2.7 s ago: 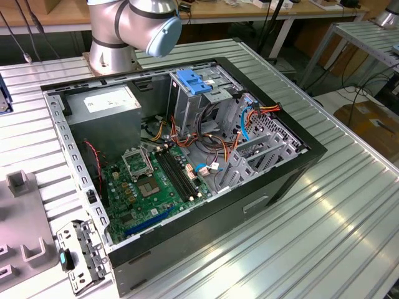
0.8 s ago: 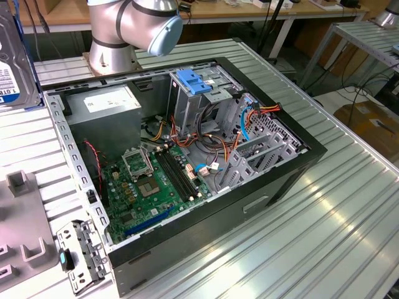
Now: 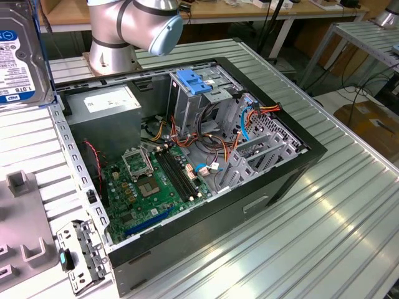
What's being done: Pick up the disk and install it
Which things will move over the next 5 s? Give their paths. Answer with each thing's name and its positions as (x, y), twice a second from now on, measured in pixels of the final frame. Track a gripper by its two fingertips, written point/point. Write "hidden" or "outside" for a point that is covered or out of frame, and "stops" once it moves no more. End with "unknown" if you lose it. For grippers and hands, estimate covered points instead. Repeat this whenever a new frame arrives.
hard disk in blue caddy: (0, 56) (6, 55) (17, 54) (29, 54) (34, 53) (37, 54) (40, 55) (48, 55) (55, 56) (61, 59) (65, 61)
gripper: outside outside outside outside (0, 29)/(3, 40) (3, 29)/(6, 40) (6, 30)/(9, 41) (14, 30)/(17, 41) (27, 30)/(31, 40) (33, 33)/(37, 44) (39, 37)/(43, 48)

